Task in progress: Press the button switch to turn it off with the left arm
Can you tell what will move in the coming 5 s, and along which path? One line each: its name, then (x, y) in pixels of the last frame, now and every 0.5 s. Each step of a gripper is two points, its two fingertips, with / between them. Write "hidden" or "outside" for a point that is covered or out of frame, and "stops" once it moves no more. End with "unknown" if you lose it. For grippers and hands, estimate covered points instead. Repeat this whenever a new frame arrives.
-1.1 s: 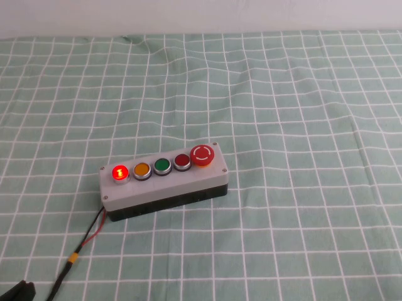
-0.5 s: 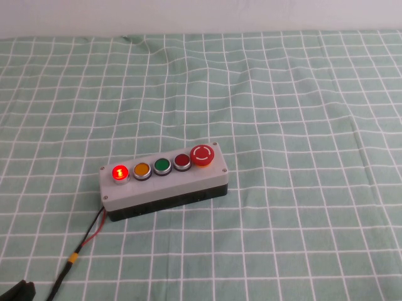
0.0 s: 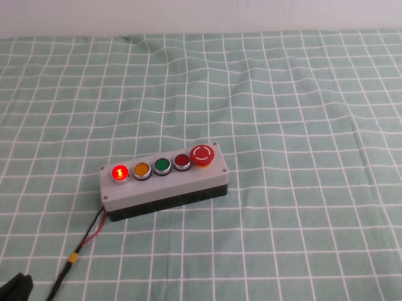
robot's left gripper: (26, 286)/(26, 286) outside outside outside outside (14, 69)/(14, 69) (85, 116)/(85, 116) (111, 151)/(111, 151) (124, 171)/(124, 171) (89, 62)/(89, 62) outside

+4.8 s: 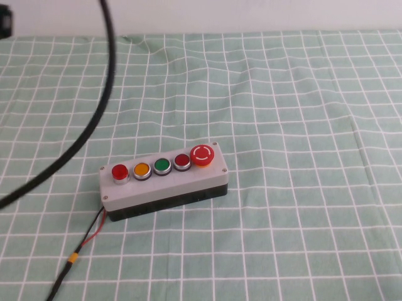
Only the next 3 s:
robot's left gripper: (4, 25)/(4, 25) outside outside outside outside outside (19, 275)/(19, 275)

